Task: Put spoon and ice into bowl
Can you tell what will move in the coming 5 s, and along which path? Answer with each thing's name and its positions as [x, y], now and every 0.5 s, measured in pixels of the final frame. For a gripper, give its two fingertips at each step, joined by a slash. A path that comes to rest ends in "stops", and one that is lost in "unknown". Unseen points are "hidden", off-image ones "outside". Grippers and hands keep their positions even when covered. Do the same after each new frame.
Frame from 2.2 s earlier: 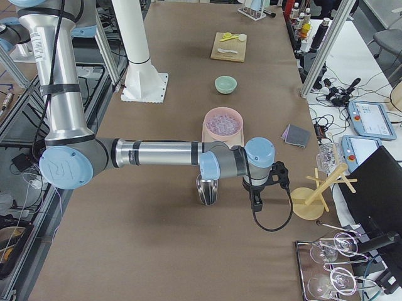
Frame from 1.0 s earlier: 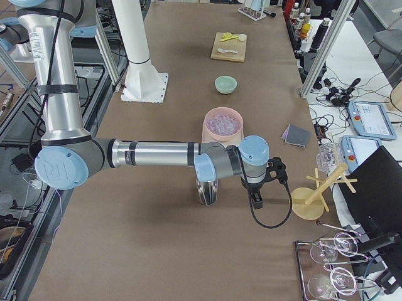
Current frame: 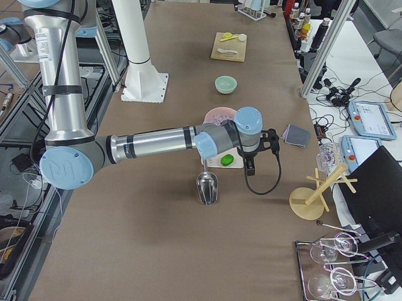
white spoon: [227, 51] [227, 51] [227, 51] [227, 51] [227, 51] [228, 56] [229, 65] [232, 74] [233, 79] [233, 81] [232, 83]
robot's left gripper: [234, 7]/[235, 10] [233, 29]/[234, 34] [230, 44]/[230, 48] [229, 49]/[229, 53] [229, 51]/[229, 53] [231, 54]/[231, 55] [231, 67]/[231, 68] [232, 77]/[232, 78] [234, 79]/[234, 80] [234, 77]/[234, 81] [234, 74]/[234, 80]
robot's right gripper: [245, 151]/[249, 171] [238, 118]/[241, 135] [236, 107]/[238, 122] [236, 105]/[238, 120] [236, 105]/[238, 120] [235, 106]/[238, 120] [233, 109]/[235, 124] [231, 110]/[235, 124] [228, 112]/[231, 125] [225, 117]/[228, 127] [221, 121]/[225, 129]

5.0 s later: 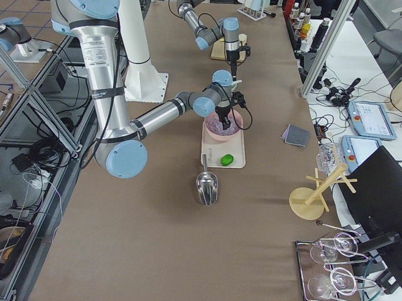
clear ice cube: [224, 130] [224, 130] [224, 130] [227, 118] [231, 103] [230, 93] [226, 88] stops
robot's left gripper: [234, 74]/[234, 80] [234, 74]/[234, 80] [235, 74]/[234, 80] [235, 74]/[234, 80] [236, 69]/[236, 74] [243, 44]/[242, 49] [246, 36]/[245, 40] [244, 37]/[244, 41] [243, 20]/[242, 25] [236, 1]/[233, 6] outside/[223, 5]
robot's right gripper: [221, 121]/[225, 129] [219, 123]/[223, 131] [219, 126]/[222, 132] [220, 127]/[221, 131] [226, 108]/[228, 112] [231, 82]/[232, 85] [228, 79]/[228, 82] [225, 77]/[226, 90] [244, 113]/[248, 128] [251, 163]/[260, 181] [242, 184]/[251, 205]

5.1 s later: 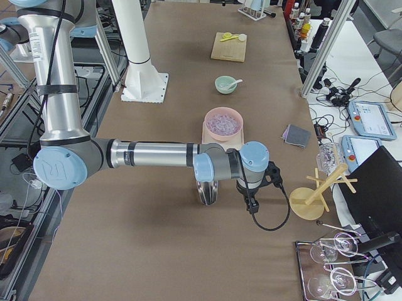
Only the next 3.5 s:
robot's left gripper: outside/[222, 5] outside/[223, 0] outside outside outside outside outside outside
robot's right gripper: [241, 187]/[249, 208] [236, 196]/[244, 217] [235, 197]/[242, 219] [232, 200]/[239, 221] [230, 196]/[238, 218] [226, 199]/[233, 220] [223, 200]/[229, 222] [220, 202]/[226, 224]

